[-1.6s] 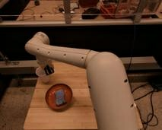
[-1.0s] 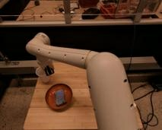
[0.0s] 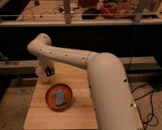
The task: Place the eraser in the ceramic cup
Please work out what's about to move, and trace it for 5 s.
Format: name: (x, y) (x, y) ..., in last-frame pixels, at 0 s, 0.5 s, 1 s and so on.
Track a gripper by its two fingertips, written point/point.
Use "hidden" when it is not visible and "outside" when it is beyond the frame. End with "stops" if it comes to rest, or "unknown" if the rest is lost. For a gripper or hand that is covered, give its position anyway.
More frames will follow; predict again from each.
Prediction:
robot's right gripper: (54, 70)/(48, 71) (53, 70)/(49, 71) (55, 70)/(48, 71) (55, 70)/(49, 71) (55, 71)/(49, 72) (55, 71)/(49, 72) (54, 71)/(50, 71) stops

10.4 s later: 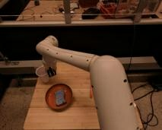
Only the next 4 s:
black and white eraser: (49, 70) (49, 70) (49, 70) (49, 70) (48, 70) (48, 70) (48, 70) (59, 72) (64, 73)
robot's right gripper: (54, 71)/(51, 71) (54, 71)/(51, 71) (54, 71)/(50, 71) (55, 70)/(49, 71) (55, 70)/(49, 72) (57, 70)/(46, 72) (59, 70)/(45, 72) (58, 70)/(45, 72) (57, 70)/(47, 72)

